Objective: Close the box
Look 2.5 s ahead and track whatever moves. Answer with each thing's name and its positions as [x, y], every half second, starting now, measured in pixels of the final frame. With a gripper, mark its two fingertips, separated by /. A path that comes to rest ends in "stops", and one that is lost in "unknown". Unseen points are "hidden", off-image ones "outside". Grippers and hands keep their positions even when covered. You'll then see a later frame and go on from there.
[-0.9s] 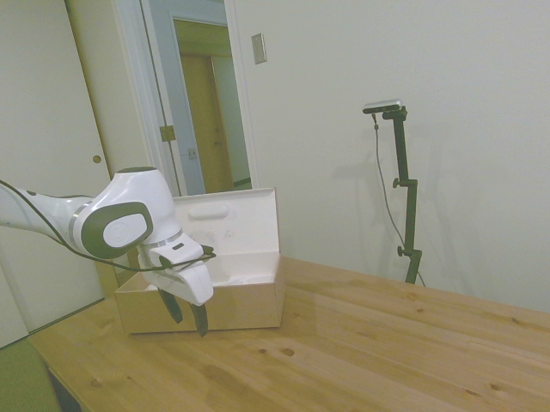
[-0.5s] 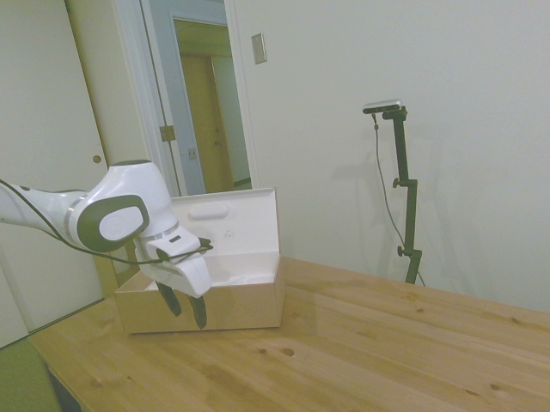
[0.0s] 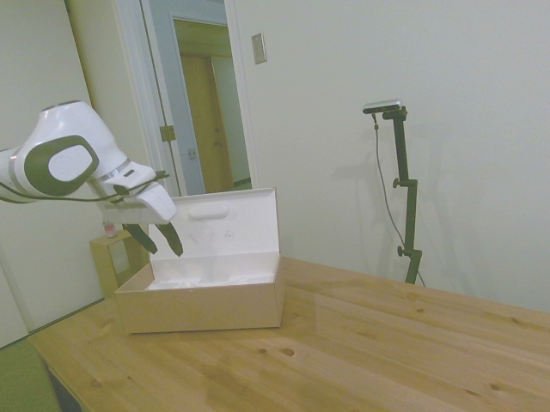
robot gripper with black fingers: [154, 253]/[180, 256] [162, 209]/[187, 202] [168, 201]/[192, 193] [174, 193]/[197, 185] [178, 193]/[200, 187] [180, 200]/[201, 196]

